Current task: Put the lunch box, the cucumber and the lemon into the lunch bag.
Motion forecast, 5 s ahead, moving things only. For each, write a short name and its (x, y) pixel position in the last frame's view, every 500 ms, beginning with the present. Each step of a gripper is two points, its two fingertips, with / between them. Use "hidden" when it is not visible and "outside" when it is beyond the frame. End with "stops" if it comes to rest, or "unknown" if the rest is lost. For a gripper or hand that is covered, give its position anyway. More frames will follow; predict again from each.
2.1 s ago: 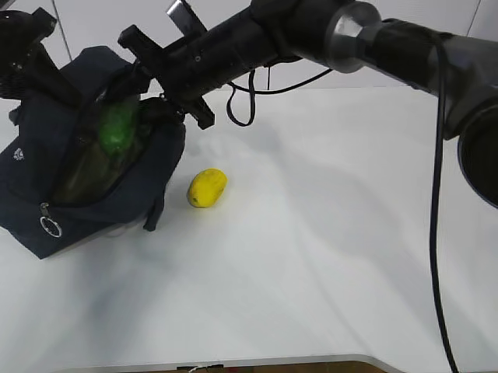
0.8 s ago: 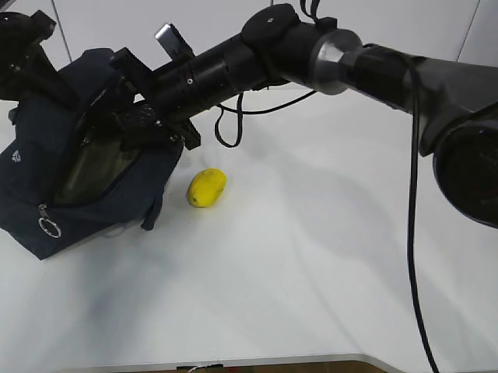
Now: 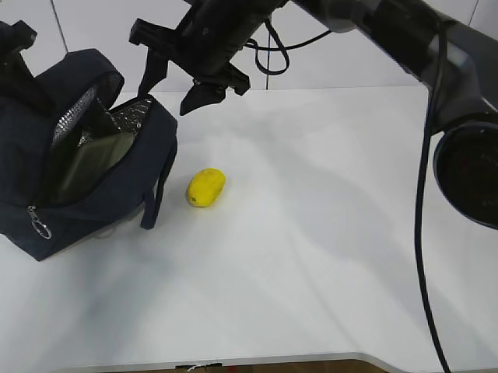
robot's right gripper: (145, 98)/(181, 111) (144, 77)/(184, 81) (182, 81)/(224, 76) (208, 124)/(249, 118) (210, 128)/(251, 122) (210, 149)/(251, 146) (200, 160)/(239, 159) (188, 158)/(225, 158) (186, 171)/(221, 172) (187, 164)/(222, 167) (187, 175)/(222, 179)

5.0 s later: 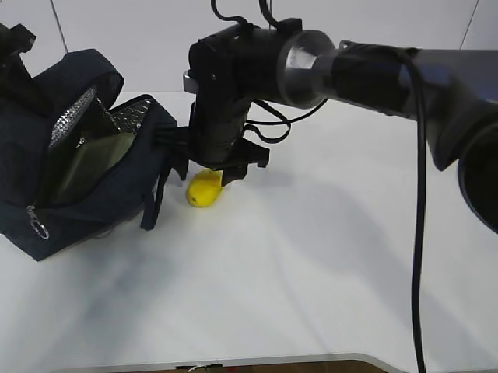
yellow lemon: (206, 187) (206, 187) (207, 187) (208, 187) (212, 189) (225, 192) (213, 165) (157, 118) (111, 117) (94, 151) (52, 177)
robot's right gripper: (187, 175)/(222, 179) (188, 185)/(222, 190) (191, 187)/(224, 191) (194, 186)/(221, 189) (199, 189)/(222, 191) (215, 191)/(239, 191) (213, 169)/(240, 168) (137, 107)/(166, 114) (95, 121)/(122, 132) (80, 125)/(114, 141) (78, 133)/(115, 144)

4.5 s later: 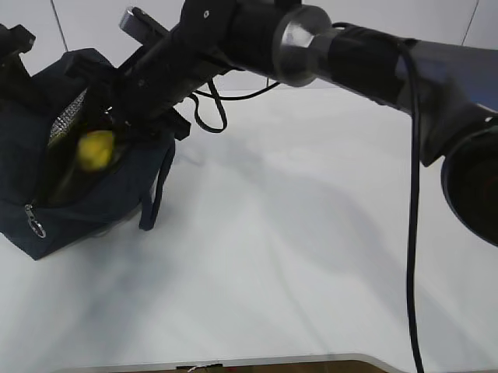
navy lunch bag: (78, 155) (71, 157) (58, 156) (54, 155) (54, 155) (54, 155) (57, 157) (80, 151) (105, 130) (163, 131) (216, 142)
yellow lemon: (96, 150) (54, 176) (19, 188) (14, 188) (13, 189) (13, 189) (23, 191) hidden hidden hidden hidden
olive green lunch box: (91, 169) (87, 169) hidden hidden hidden hidden (84, 166) hidden hidden hidden (219, 152)
robot's left gripper: (48, 109)/(49, 109) (48, 110)/(48, 110) (7, 127)/(7, 127) (2, 129)/(2, 128) (2, 129)/(2, 129) (2, 129)/(2, 129) (15, 127)/(16, 126) (57, 113)/(57, 113) (82, 85)/(82, 85) (133, 83)/(133, 83) (204, 114)/(204, 114)
robot's right gripper: (80, 125)/(114, 141) (78, 134)/(115, 145) (101, 120)/(139, 120) (103, 139)/(140, 143) (94, 134)/(132, 140) (101, 146)/(127, 150) (116, 155)/(118, 155) (141, 119)/(142, 119) (157, 91)/(158, 91) (213, 85)/(214, 85) (262, 77)/(263, 77)

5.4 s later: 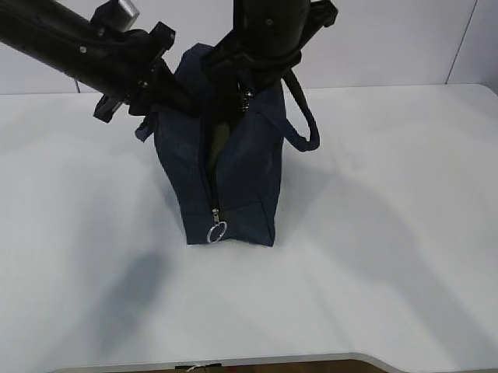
robot's left gripper: (204, 114)/(204, 114) (202, 109)/(203, 107) (190, 118)/(209, 101) (154, 102)/(171, 84) (113, 104)/(131, 93) (56, 88)/(74, 85) (48, 78)/(66, 75) (45, 72)/(62, 70) (10, 33)/(27, 30) outside outside
robot's right gripper: (265, 88)/(266, 87) (264, 98)/(266, 97) (253, 104)/(278, 88) (258, 63)/(287, 48) outside outside outside (285, 62)/(315, 40) (252, 110)/(279, 89) (241, 171)/(266, 147) (233, 249)/(254, 226)

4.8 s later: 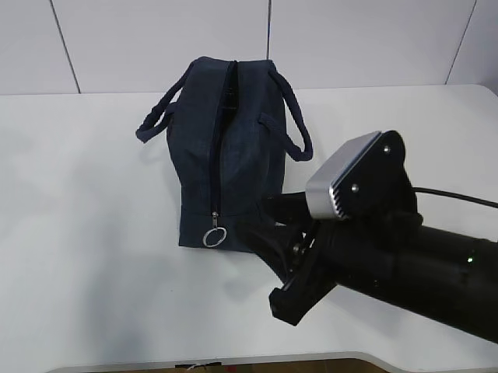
robot's right gripper: (239, 234)/(261, 210) (223, 275)/(243, 252) (214, 278)/(234, 256) (210, 266)/(231, 247) (210, 263)/(230, 245) (204, 269)/(225, 250) (197, 258)/(216, 241) (208, 270)/(226, 253) (200, 252)/(219, 235) (198, 250)/(218, 233) (195, 249)/(214, 233)

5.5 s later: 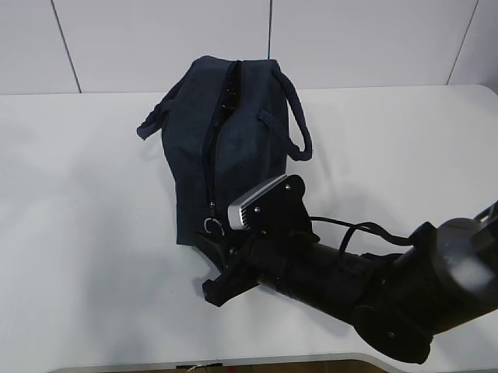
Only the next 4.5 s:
robot's left gripper: outside outside outside outside outside outside (3, 183)/(17, 187) (47, 226)/(60, 231) (68, 222)/(82, 226) (107, 208)/(120, 215)
robot's right gripper: (197, 246)/(213, 233) (199, 245)/(212, 234) (206, 245)/(212, 240) (211, 241)/(211, 240) (212, 237)/(212, 237) (206, 235)/(206, 235) (210, 227)/(210, 227) (200, 201)/(200, 201) (201, 186)/(202, 186) (191, 153)/(192, 153)

